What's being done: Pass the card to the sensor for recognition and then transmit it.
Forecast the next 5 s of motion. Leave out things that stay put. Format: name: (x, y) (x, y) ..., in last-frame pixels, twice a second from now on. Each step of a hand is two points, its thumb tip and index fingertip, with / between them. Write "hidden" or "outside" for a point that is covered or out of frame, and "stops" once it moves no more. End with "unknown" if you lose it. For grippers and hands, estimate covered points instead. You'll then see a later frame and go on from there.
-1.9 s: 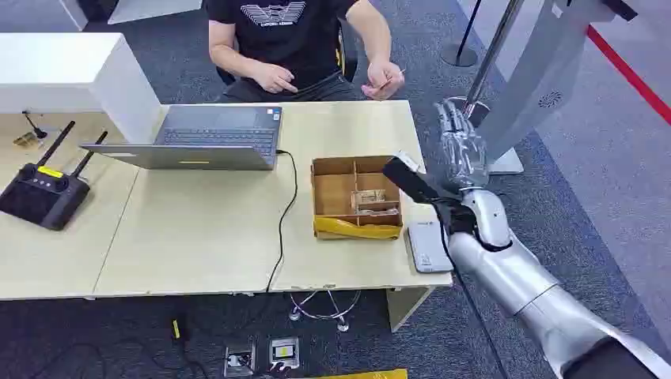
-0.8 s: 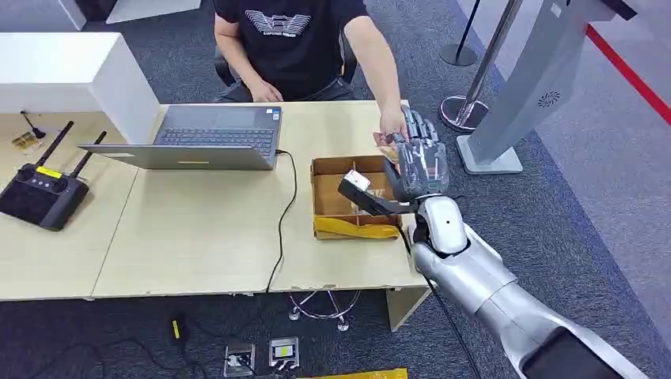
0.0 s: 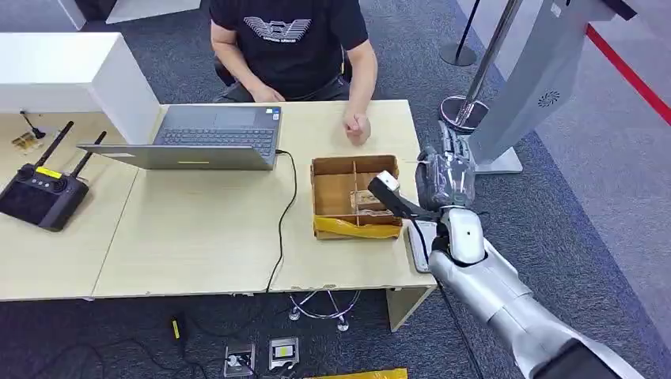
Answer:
tan card: (417, 162) (438, 182) (448, 203) (431, 221) (428, 226) (432, 221) (437, 217) (420, 158) (384, 142) (362, 152) (336, 111)
human hand on the right: (348, 128)/(351, 134) (344, 136)/(350, 140) (342, 139)/(348, 142) (342, 140)/(348, 143) (342, 140)/(348, 143) (341, 140)/(347, 143) (341, 140)/(347, 143) (347, 118)/(352, 126) (357, 114)/(347, 137) (362, 129)/(345, 153) (341, 103)/(332, 116)
robot hand: (421, 164)/(424, 156) (441, 184)/(446, 176) (450, 206)/(455, 198) (435, 223)/(440, 215) (431, 228)/(436, 220) (435, 224)/(440, 216) (438, 220)/(443, 213) (422, 161)/(425, 153) (387, 145)/(388, 136) (365, 157)/(364, 145) (351, 174)/(359, 129)

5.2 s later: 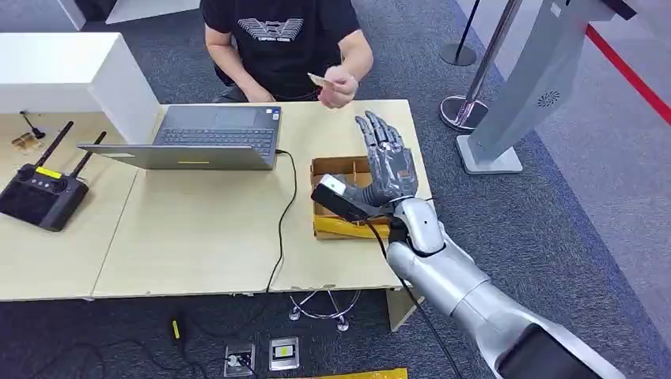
tan card: (320, 81) hidden hidden hidden hidden hidden hidden hidden hidden hidden (326, 118)
tan card: hidden hidden hidden (369, 196) (368, 196) (365, 198) (365, 197) (365, 196) (366, 196) (365, 193) (355, 172)
human hand on the right: (326, 81)/(322, 89) (307, 98)/(315, 101) (305, 113)/(312, 128) (306, 113)/(312, 128) (306, 113)/(312, 128) (306, 113)/(312, 128) (305, 113)/(312, 128) (306, 114)/(312, 128) (306, 114)/(312, 128) (307, 110)/(313, 124) (313, 96)/(319, 108)
robot hand: (344, 182)/(356, 117) (353, 182)/(370, 125) (378, 200)/(391, 140) (372, 224)/(384, 160) (362, 231)/(369, 172) (356, 233)/(362, 177) (363, 229)/(368, 175) (371, 223)/(374, 177) (376, 214)/(377, 185) (375, 200)/(376, 189) (360, 175)/(360, 163)

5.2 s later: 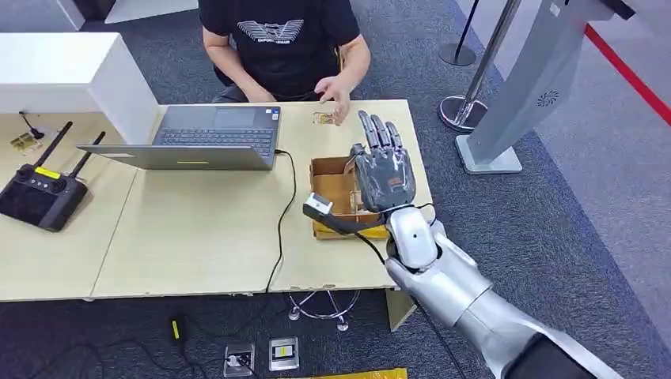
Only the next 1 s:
tan card: (351, 163) (342, 140) (334, 116)
human hand on the right: (316, 90)/(321, 102) (325, 95)/(328, 105) (334, 100)/(336, 108)
robot hand: (354, 165)/(353, 153) (356, 172)/(356, 142) (358, 178)/(358, 130)

